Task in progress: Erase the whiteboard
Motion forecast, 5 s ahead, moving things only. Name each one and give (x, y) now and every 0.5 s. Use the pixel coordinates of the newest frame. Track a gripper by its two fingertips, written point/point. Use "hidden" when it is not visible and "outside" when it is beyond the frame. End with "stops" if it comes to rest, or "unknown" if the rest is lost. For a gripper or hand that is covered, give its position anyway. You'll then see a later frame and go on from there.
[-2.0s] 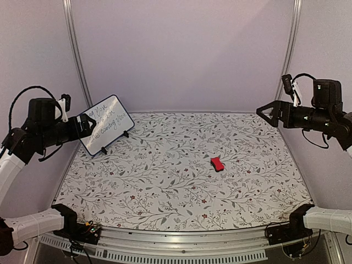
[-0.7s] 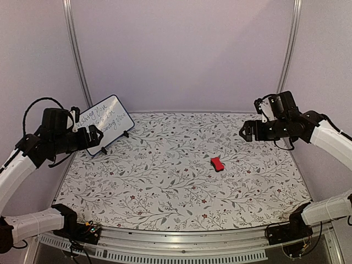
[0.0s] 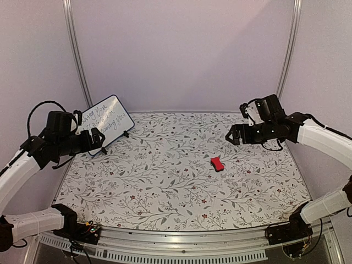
red eraser: (217, 164) (217, 164) (217, 164) (217, 164) (217, 164) (217, 164) (217, 164) (217, 164) (217, 164) (216, 161) (218, 147)
robot's right gripper: (226, 138)/(244, 138) (213, 149)/(232, 146) (210, 153)/(227, 148) (209, 157)/(224, 152) (210, 161)/(223, 156) (211, 164)/(223, 158) (212, 164)/(222, 160) (213, 165)/(221, 161) (213, 165)/(220, 162) (213, 162)/(218, 159) (216, 147)/(222, 145)

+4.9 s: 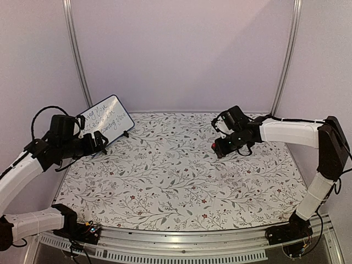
red eraser: (217, 150) (221, 138) (223, 132) (226, 130) (225, 134) (224, 135) (223, 137) (222, 139) (221, 139) (220, 140) (219, 142)
robot's left gripper: (90, 148)/(108, 141) (93, 140)/(111, 132) (95, 148)/(114, 138) (95, 153)/(112, 142) (94, 154)/(110, 143) (96, 154)/(109, 144) (99, 157)/(111, 149) (99, 155)/(109, 149) (100, 155)/(107, 151) (102, 154)/(106, 152) (104, 153)/(106, 152)
robot's right gripper: (215, 150)/(221, 148) (219, 138)/(225, 136) (220, 133)/(227, 131) (225, 129)/(231, 127) (222, 135)/(228, 133) (221, 135)/(227, 134) (219, 136)/(225, 134) (219, 140)/(224, 138) (217, 140)/(223, 138) (217, 140)/(222, 139) (216, 143)/(221, 141)

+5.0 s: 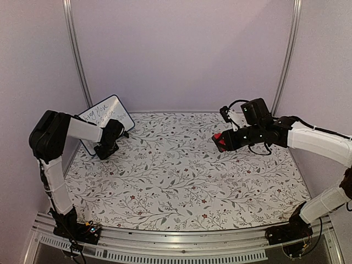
red eraser: (219, 142) (218, 143) (218, 144) (218, 144) (219, 143) (219, 142) (214, 146) (210, 149) (208, 149) stops
blue-framed whiteboard: (104, 124) (127, 131) (151, 137) (168, 143) (174, 145) (174, 145) (174, 145) (174, 145) (174, 145) (175, 147) (177, 149)
robot's left gripper: (105, 154)/(106, 153) (120, 161)/(121, 160) (143, 173)/(145, 172) (162, 180)/(166, 179) (164, 186)/(178, 183) (130, 133)/(152, 126) (115, 124)/(128, 118) (129, 123)/(134, 119) (137, 125)/(140, 123) (136, 133)/(139, 131) (142, 142)/(144, 140)
robot's right gripper: (215, 143)/(221, 141) (215, 144)/(220, 143) (214, 145)/(219, 143) (214, 145)/(220, 143) (215, 144)/(221, 142) (216, 142)/(222, 140) (210, 147)/(215, 145) (206, 151)/(212, 148) (204, 151)/(210, 148) stops

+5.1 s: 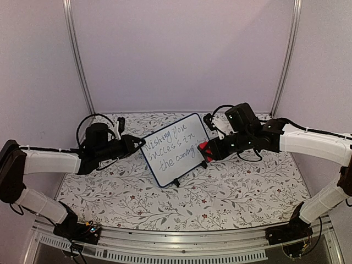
red eraser: (206, 151) (201, 150) (191, 149) (172, 146) (178, 161) (212, 188) (232, 195) (232, 195) (232, 195) (231, 194) (223, 190)
robot's left gripper: (143, 143)/(145, 142) (135, 142)/(144, 137) (132, 124)/(144, 119) (136, 129)/(146, 126) (136, 141)/(145, 139) (137, 139)/(145, 138) (130, 133)/(142, 131) (128, 132)/(142, 129) (127, 131)/(141, 128) stops
robot's right gripper: (202, 153)/(208, 150) (201, 153)/(207, 150) (189, 151)/(195, 147) (167, 148)/(173, 143) (160, 148)/(167, 143) (158, 157)/(167, 150) (207, 178)/(225, 168) (221, 195)/(240, 179) (224, 204)/(241, 189) (224, 199)/(237, 191) (213, 191)/(225, 185)

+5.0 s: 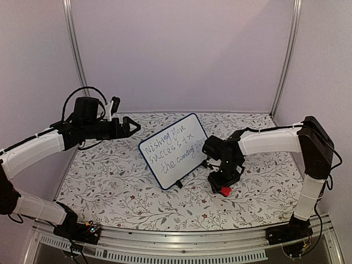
red eraser: (223, 190) (222, 190) (219, 190) (216, 191) (216, 191) (216, 190) (217, 190) (206, 173) (194, 154) (168, 134) (166, 142)
robot's left gripper: (125, 130)/(140, 127) (124, 130)/(139, 127) (124, 130)/(139, 127) (124, 130)/(139, 126) (123, 130)/(139, 126) (123, 130)/(138, 127) (123, 130)/(138, 126) (123, 130)/(138, 126) (123, 130)/(138, 126) (125, 131)/(138, 128) (131, 138)/(139, 135)
robot's right gripper: (214, 192)/(226, 186) (212, 193)/(227, 186) (211, 199)/(225, 192) (207, 194)/(220, 186) (210, 191)/(218, 186) (211, 191)/(219, 186) (212, 190)/(218, 186) (212, 187)/(217, 184) (192, 154)/(198, 151) (166, 134)/(171, 131) (157, 149)/(162, 146)

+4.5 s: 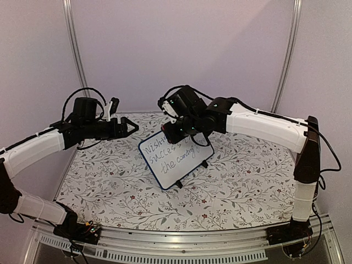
red eraser: (168, 134) (166, 142) (165, 150) (163, 156) (159, 153) (155, 153) (154, 154) (154, 156) (152, 155) (155, 160) (157, 161)
robot's left gripper: (125, 131)/(138, 128) (131, 138)/(139, 135) (138, 143)/(142, 142) (143, 142)/(143, 142) (144, 145)/(145, 144) (144, 145)/(145, 145) stops
robot's right gripper: (166, 134)/(171, 131) (157, 149)/(162, 146) (160, 156)/(164, 153) (160, 159)/(165, 155) (157, 155)/(162, 151) (152, 152)/(156, 148) (152, 155)/(156, 150) (153, 157)/(156, 153) (151, 155)/(155, 151) (154, 160)/(158, 156) (156, 162)/(160, 158)

